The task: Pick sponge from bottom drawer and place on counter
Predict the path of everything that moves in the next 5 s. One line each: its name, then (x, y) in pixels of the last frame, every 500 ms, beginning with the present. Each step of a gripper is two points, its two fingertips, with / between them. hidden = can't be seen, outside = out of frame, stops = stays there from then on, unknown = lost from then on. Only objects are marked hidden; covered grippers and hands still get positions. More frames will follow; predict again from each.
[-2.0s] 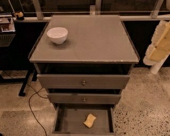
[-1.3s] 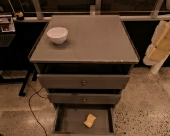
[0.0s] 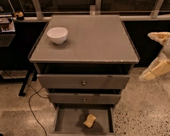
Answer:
robot gripper: (148, 35)/(140, 79) (145, 42)/(137, 83) (146, 42)/(138, 84) (141, 55)/(133, 94) (135, 67)/(128, 104) (132, 76)/(125, 111) (133, 76)/(125, 112) (127, 89)/(118, 118) (122, 97)/(116, 117) (123, 98)/(116, 117) (129, 92)/(117, 126)

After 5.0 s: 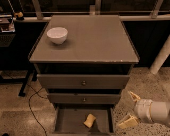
robot gripper: (129, 92)/(117, 126) (125, 98)/(112, 130) (122, 103)/(108, 132) (119, 107)/(105, 134) (117, 110)/(104, 135) (116, 113)/(101, 135) (112, 115)/(97, 135) (109, 117)/(95, 134) (108, 118)/(93, 133) (106, 119)/(91, 130) (100, 118)/(85, 125)

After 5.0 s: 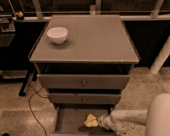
yellow sponge: (90, 121) (90, 121) (90, 121) (90, 121) (90, 121) (90, 121) (90, 121) (91, 120) (91, 120) (94, 118) (102, 113)
robot gripper: (100, 118)/(85, 125) (98, 116)/(82, 122) (97, 116)/(81, 122) (97, 118)/(80, 122) (97, 119)/(79, 123) (96, 120)/(79, 123) (95, 120)/(83, 123) (93, 120)/(86, 122) (93, 121)/(86, 123) (96, 119)/(90, 121) (104, 114)/(99, 116)

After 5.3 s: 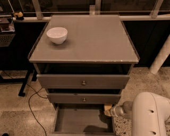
yellow sponge: (108, 109) (110, 110) (112, 114) (113, 118) (115, 117) (118, 115) (117, 115) (114, 115) (112, 116) (112, 112) (112, 110)
robot gripper: (110, 110)/(105, 113) (113, 111)/(108, 114) (114, 114)/(110, 118) (116, 117)/(112, 122) (119, 116)/(115, 121) (121, 114)/(118, 119) (120, 114)/(117, 120) (118, 113)/(116, 121) (115, 112)/(116, 124) (114, 107)/(116, 122) (114, 105)/(116, 120)

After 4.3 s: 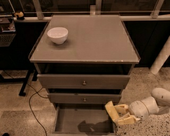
yellow sponge: (112, 112) (112, 111) (115, 104) (118, 97) (117, 96) (119, 81) (117, 59) (115, 46) (117, 44) (116, 36) (116, 37)
robot gripper: (114, 108)/(116, 122) (114, 106)/(116, 121) (118, 97)/(119, 116) (121, 89)/(122, 112) (120, 87)/(121, 111) (123, 72)/(122, 97) (122, 52)/(119, 74) (121, 40)/(116, 59) (123, 39)/(117, 58) (123, 32)/(115, 49) (122, 34)/(114, 48)

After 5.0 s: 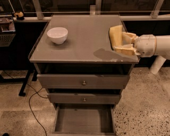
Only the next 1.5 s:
yellow sponge: (116, 37) (112, 44) (112, 47) (110, 49)
robot gripper: (122, 34)/(114, 48) (118, 41)/(111, 53) (117, 44)/(110, 55) (115, 46)/(110, 58)

